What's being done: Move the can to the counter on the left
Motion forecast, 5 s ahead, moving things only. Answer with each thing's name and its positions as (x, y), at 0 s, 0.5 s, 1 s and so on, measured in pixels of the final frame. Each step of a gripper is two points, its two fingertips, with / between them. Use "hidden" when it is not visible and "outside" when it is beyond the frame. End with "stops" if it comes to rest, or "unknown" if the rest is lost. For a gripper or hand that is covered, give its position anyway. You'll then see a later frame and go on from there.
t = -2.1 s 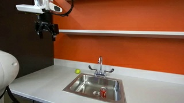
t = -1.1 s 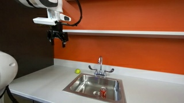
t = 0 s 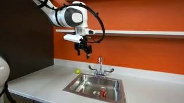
gripper: (88, 58)/(79, 55) (94, 64)/(85, 61) (96, 72)/(87, 69) (98, 78)/(89, 74) (98, 78)/(89, 74) (99, 79)/(90, 75) (101, 82)/(92, 78) (105, 84)/(97, 80) (106, 87)/(98, 84) (107, 90)/(98, 86) (106, 92)/(98, 88)

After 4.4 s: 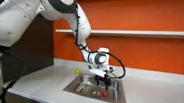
red soda can: (103, 93) (103, 93) (103, 93) (103, 93) (103, 93) (103, 93) (103, 93) (103, 91) (104, 88) (104, 85) (101, 82)
gripper: (107, 90)/(98, 86) (106, 91)/(98, 87) (106, 92)/(98, 88) (106, 93)/(98, 89) (107, 94)/(98, 90) (107, 94)/(98, 90) (106, 95)/(100, 92) (106, 94)/(100, 92) (107, 92)/(101, 89) (107, 85)/(102, 83) (104, 82)/(98, 80)

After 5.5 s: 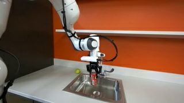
red soda can: (94, 79) (83, 76) (74, 76) (67, 77) (62, 78) (59, 79) stops
gripper: (97, 78)/(91, 77) (86, 75)/(80, 74) (77, 75)/(71, 75) (71, 75)/(64, 75) (66, 76)/(59, 76) (63, 77)/(57, 77) (62, 78)/(55, 78) (64, 77)/(54, 77) (65, 76)/(54, 76) (65, 73)/(54, 73) (66, 69)/(56, 69)

